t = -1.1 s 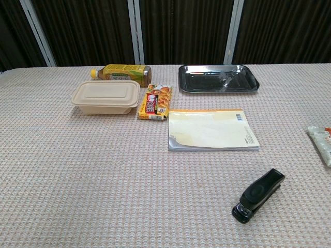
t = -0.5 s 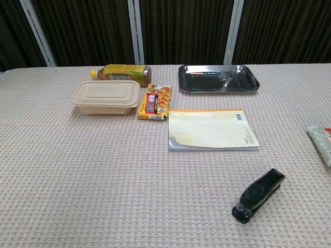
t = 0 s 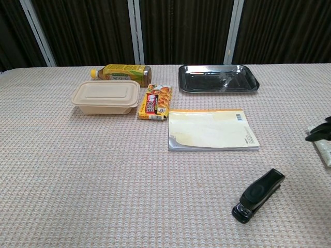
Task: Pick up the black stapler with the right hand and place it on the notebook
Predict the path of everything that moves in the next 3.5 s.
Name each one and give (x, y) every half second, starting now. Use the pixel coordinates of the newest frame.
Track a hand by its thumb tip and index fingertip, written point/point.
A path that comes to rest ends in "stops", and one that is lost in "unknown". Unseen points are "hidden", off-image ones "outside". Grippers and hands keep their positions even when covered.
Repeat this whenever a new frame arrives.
black stapler: (259, 195) (259, 195) (259, 195) (259, 196) (255, 186) (240, 159) (218, 132) (204, 121)
right robot hand: (330, 199)/(306, 139) (302, 215)/(255, 162) (275, 214)/(238, 178) (264, 207)/(244, 190) (253, 195)/(238, 180) (236, 166)/(221, 150) (212, 138)/(199, 123) (199, 125)/(187, 111)

